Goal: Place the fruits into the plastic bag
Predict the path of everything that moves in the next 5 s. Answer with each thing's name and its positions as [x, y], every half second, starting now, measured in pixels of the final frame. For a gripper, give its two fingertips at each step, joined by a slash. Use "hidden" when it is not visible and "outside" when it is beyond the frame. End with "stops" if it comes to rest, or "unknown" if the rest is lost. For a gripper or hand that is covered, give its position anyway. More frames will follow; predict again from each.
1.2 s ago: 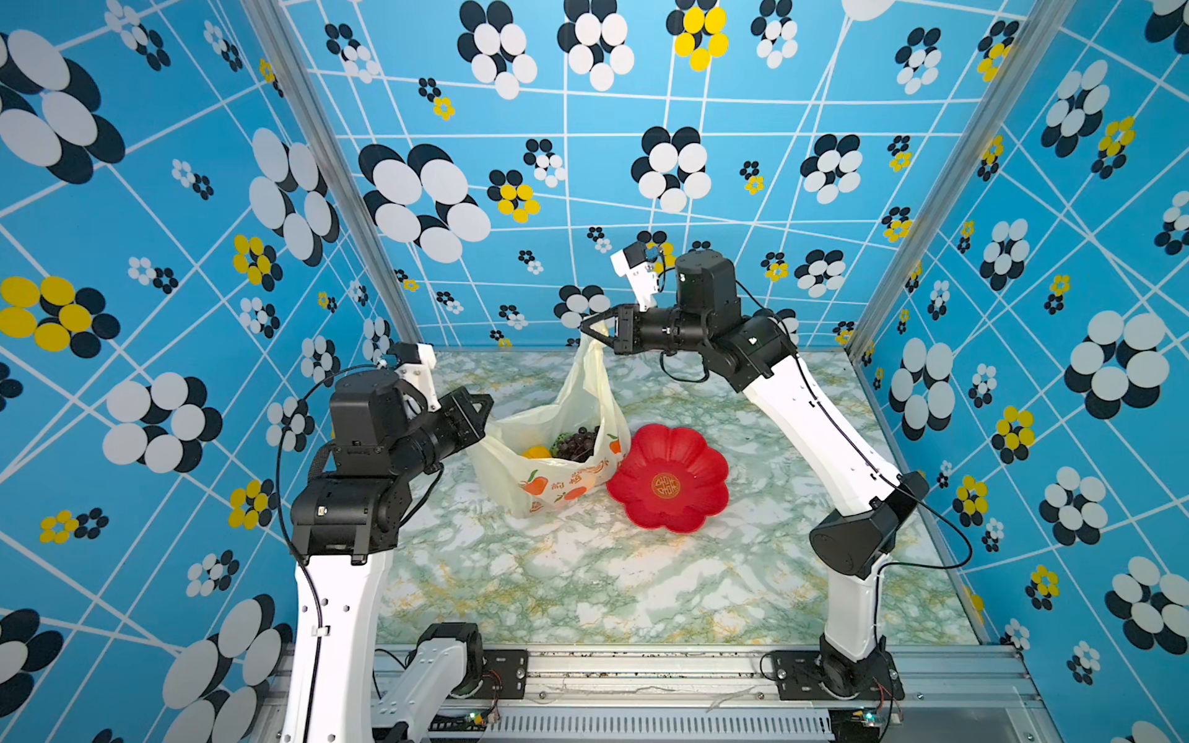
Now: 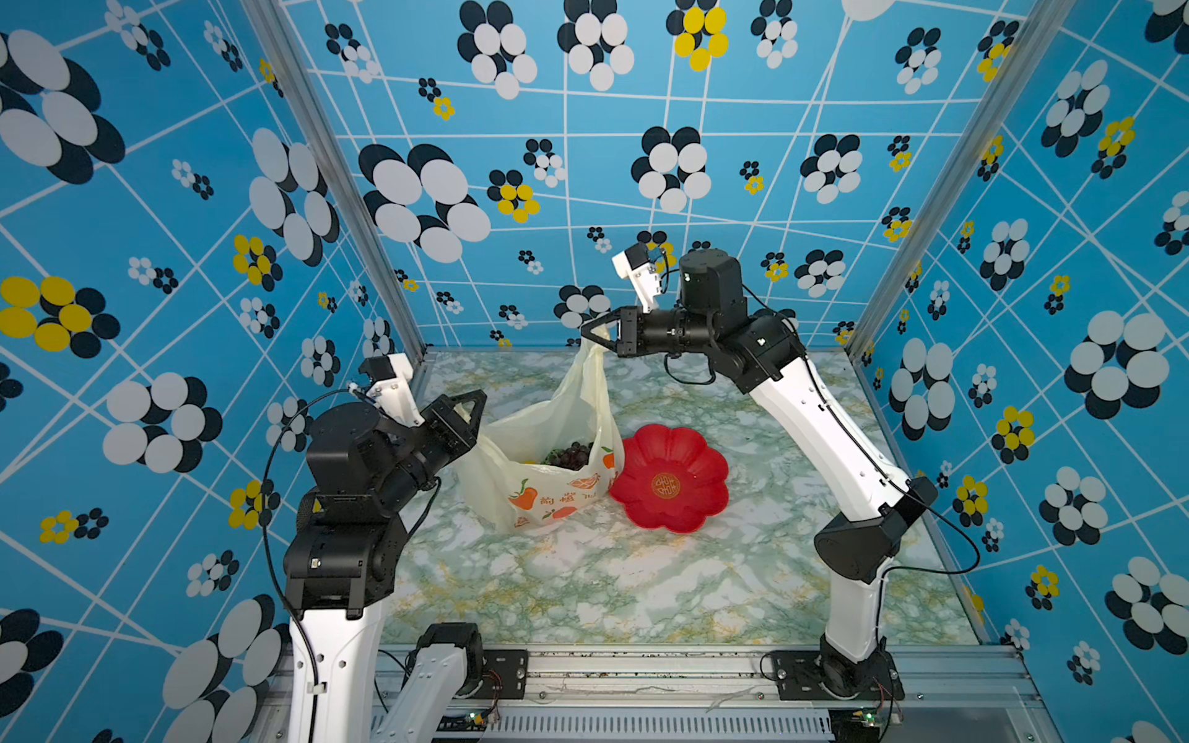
pale plastic bag with fruit print: [542, 459] [542, 456] [544, 443] [559, 396] [602, 372] [641, 383] [648, 387] stops
dark grape bunch: [570, 457] [572, 452] [572, 448] hidden [602, 381] [637, 394] [654, 399] [664, 400] stops
yellow fruit: [529, 466] hidden [531, 461] hidden [573, 388] [607, 396] hidden hidden hidden hidden hidden
green fruit: hidden hidden hidden hidden [582, 383] hidden hidden [637, 399] stops
robot's left gripper: [485, 392]/[485, 392] [487, 390]/[487, 390] [492, 385]/[492, 385] [494, 347]/[494, 346] [569, 343]/[569, 343] [587, 346]/[587, 346] [577, 355]/[598, 344] [550, 356]/[586, 339] [501, 359]/[537, 340] [475, 387]/[508, 365] [476, 393]/[509, 370]
robot's right gripper: [583, 331]/[583, 331] [581, 328]/[582, 328] [572, 321]/[573, 321] [613, 256]/[613, 256] [659, 263]/[659, 264] [719, 285]/[719, 286] [721, 290]/[733, 300] [724, 307]/[752, 325] [756, 305]/[790, 321] [780, 345]/[824, 360] [786, 347]/[831, 361]

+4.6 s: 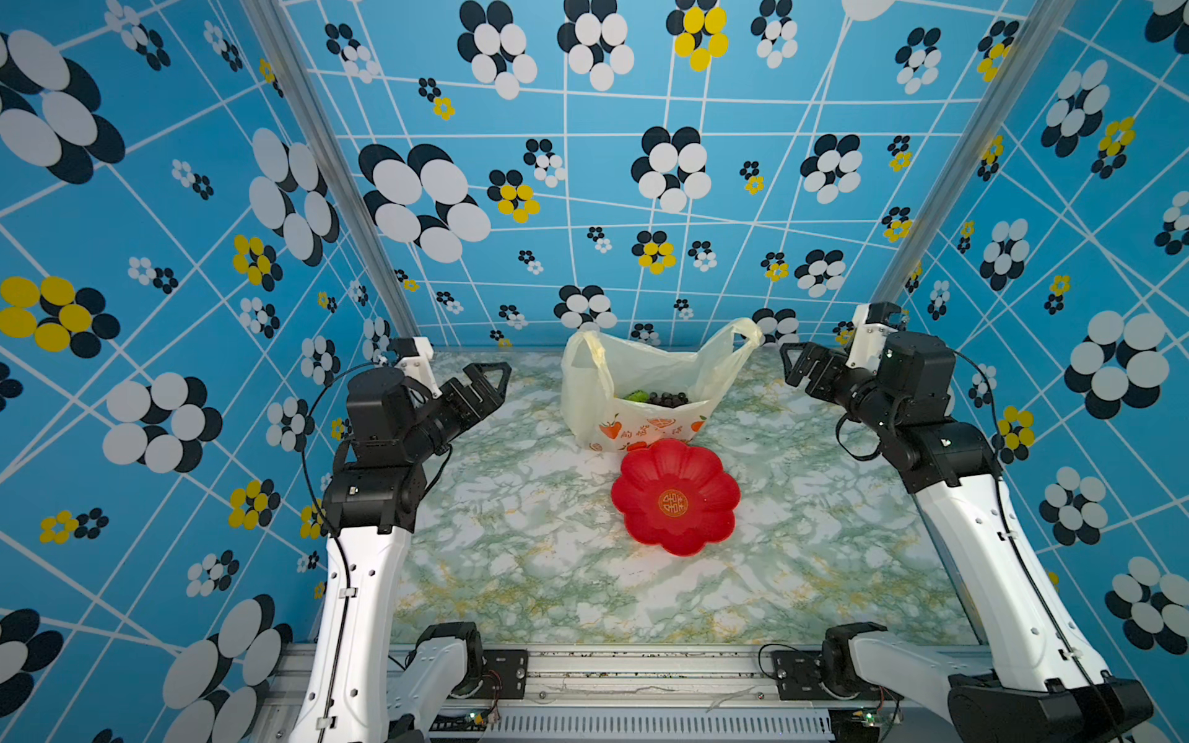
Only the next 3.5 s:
robot's left gripper: [474, 389]/[507, 366] [476, 394]/[509, 371] [476, 396]/[509, 373] [454, 440]/[492, 416] [442, 467]/[487, 452] [470, 457]/[515, 456] [473, 444]/[517, 445] [467, 446]/[511, 444]
robot's right gripper: [783, 348]/[829, 362] [785, 348]/[831, 363] [782, 353]/[828, 367] [771, 409]/[819, 413] [765, 452]/[809, 454] [767, 450]/[811, 451] stops

